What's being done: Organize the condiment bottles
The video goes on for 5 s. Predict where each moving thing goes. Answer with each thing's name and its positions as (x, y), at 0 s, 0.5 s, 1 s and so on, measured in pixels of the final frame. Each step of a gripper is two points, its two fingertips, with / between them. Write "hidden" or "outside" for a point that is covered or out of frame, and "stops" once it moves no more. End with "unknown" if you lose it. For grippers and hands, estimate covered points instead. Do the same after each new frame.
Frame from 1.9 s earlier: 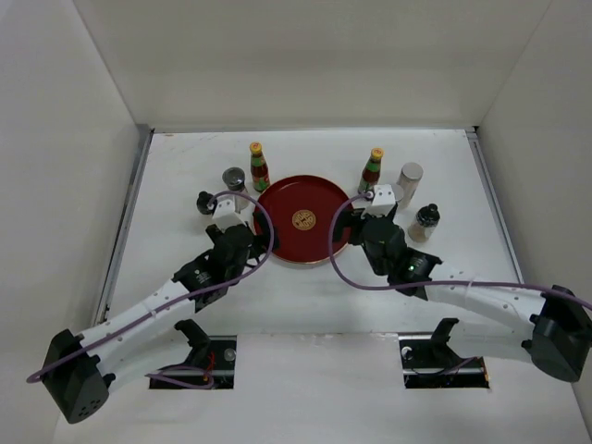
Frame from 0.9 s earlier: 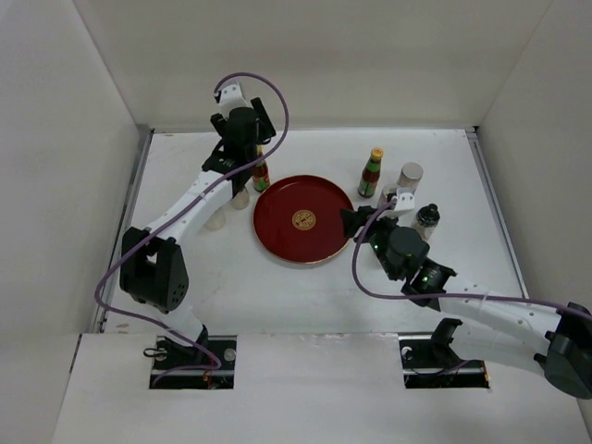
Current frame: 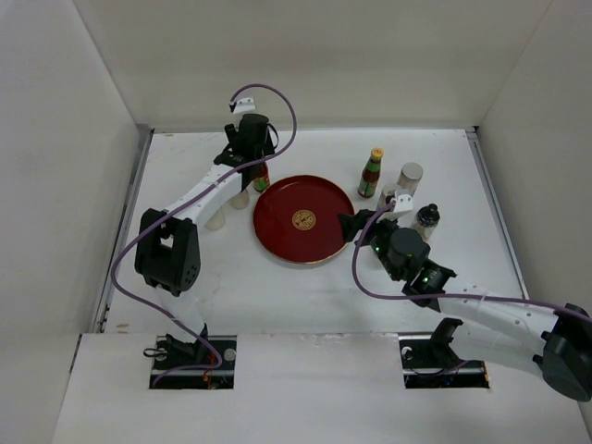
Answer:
yellow-capped sauce bottle: (259, 168) (259, 168) (261, 155) (280, 157) (292, 170) stops
glass grinder with grey top: (236, 188) (236, 188) (236, 188) (236, 188) (236, 188) (236, 188) (236, 188) hidden hidden (240, 181) (258, 179)
robot's left gripper: (246, 147)/(263, 143) (250, 150)/(261, 148) (246, 138)/(258, 135) (277, 138)/(289, 137) (285, 150)/(297, 149) (286, 154)/(299, 154) (259, 155)/(289, 150) (219, 175)/(248, 163) (219, 183)/(245, 172) (224, 176)/(245, 168) (253, 179)/(275, 174)

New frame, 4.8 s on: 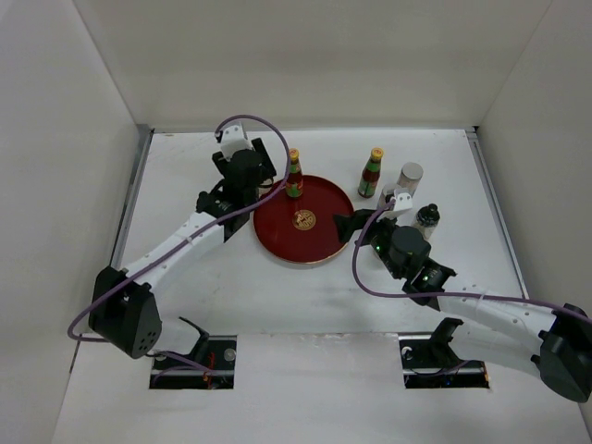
glass grinder with grey top: (258, 179) hidden (275, 201) stops
black-capped shaker: (210, 211) (210, 211) (210, 211) hidden hidden hidden hidden (274, 232) hidden (277, 232) (277, 232)
robot's left gripper: (241, 164)/(263, 157) (262, 187)/(284, 183) (261, 187)/(290, 182) (198, 202)/(227, 185) (193, 209)/(217, 193) (205, 212)/(223, 201) (234, 225)/(255, 218) (264, 222)/(285, 219) (260, 223)/(292, 219) (248, 218)/(265, 216) (248, 242)/(260, 242)
robot's right gripper: (335, 214)/(361, 209) (335, 214)/(361, 209) (335, 214)/(361, 209) (335, 214)/(361, 210) (331, 219)/(357, 213) (331, 218)/(357, 213) (331, 218)/(357, 212) (331, 217)/(357, 212) (343, 212)/(355, 210) (372, 152)/(388, 155) (362, 155)/(386, 157)

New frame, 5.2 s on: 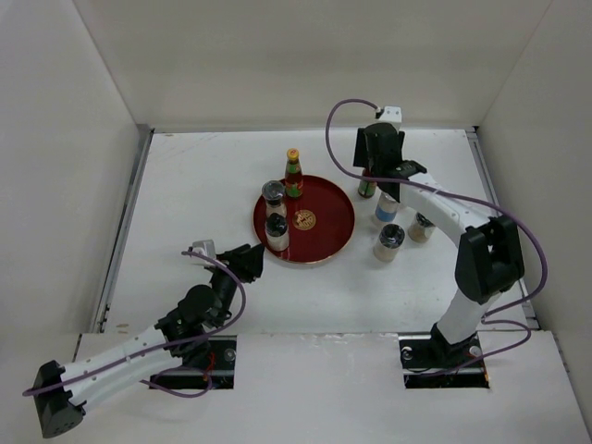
yellow-capped sauce bottle: (371, 173) (371, 173) (347, 168) (312, 185) (295, 203) stops
silver-lidded jar with blue label: (388, 204) (388, 204) (388, 204) (388, 204) (388, 204) (388, 204) (388, 204) (388, 204) (357, 179) (328, 181) (324, 182)
robot's right gripper: (364, 153)/(386, 155) (370, 153)/(382, 154) (358, 145)/(371, 145) (309, 171)/(321, 168) (287, 190)/(301, 186) (305, 186)/(335, 180) (381, 185)/(413, 192) (383, 191)/(404, 195) (357, 165)/(380, 167) (321, 171)/(342, 170) (314, 165)/(343, 165)

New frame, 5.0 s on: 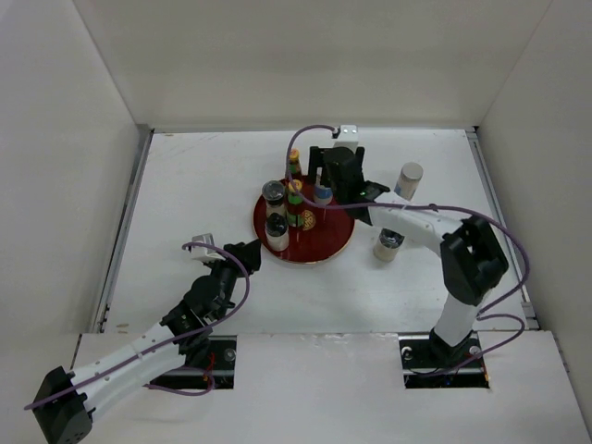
silver-lidded jar with blue label: (407, 184) (407, 184) (403, 185) (367, 188) (316, 224) (305, 232) stops
glass grinder with dark top: (388, 242) (388, 242) (388, 242) (388, 242) (388, 242) (388, 242) (388, 242) (388, 242) (375, 226) (333, 211) (322, 212)
robot's right gripper: (314, 165)/(344, 165) (399, 154)/(429, 164) (398, 173)/(419, 178) (355, 172)/(377, 172) (307, 218)/(328, 213) (289, 230)/(319, 221) (378, 207)/(410, 215) (380, 229)/(409, 235) (372, 216)/(395, 220) (325, 195)/(347, 195) (308, 197)/(336, 197)

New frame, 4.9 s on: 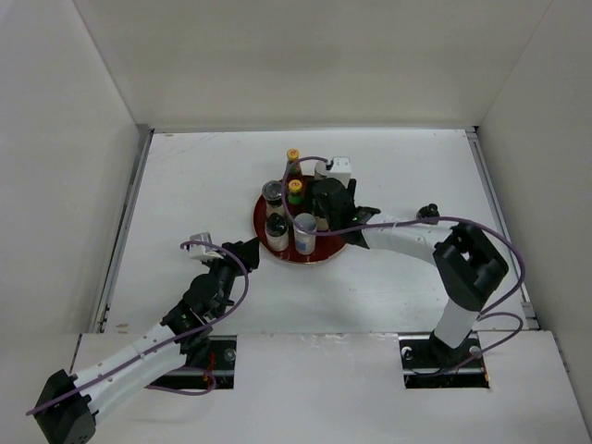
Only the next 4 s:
black-capped shaker: (424, 223) (424, 223) (424, 223) (421, 223) (371, 221) (341, 226) (332, 231) stops
robot's left gripper: (241, 241)/(256, 237) (241, 241)/(256, 238) (242, 242)/(257, 238) (242, 241)/(257, 238) (243, 242)/(258, 239) (243, 242)/(258, 238) (243, 242)/(258, 238) (235, 243)/(262, 237) (227, 241)/(256, 230)
robot's right gripper: (309, 199)/(336, 199) (350, 187)/(374, 191) (419, 206)/(447, 220) (420, 210)/(439, 219) (363, 211)/(383, 214) (335, 215)/(355, 216) (323, 222)/(348, 223) (343, 205)/(372, 209) (378, 211)/(406, 222)

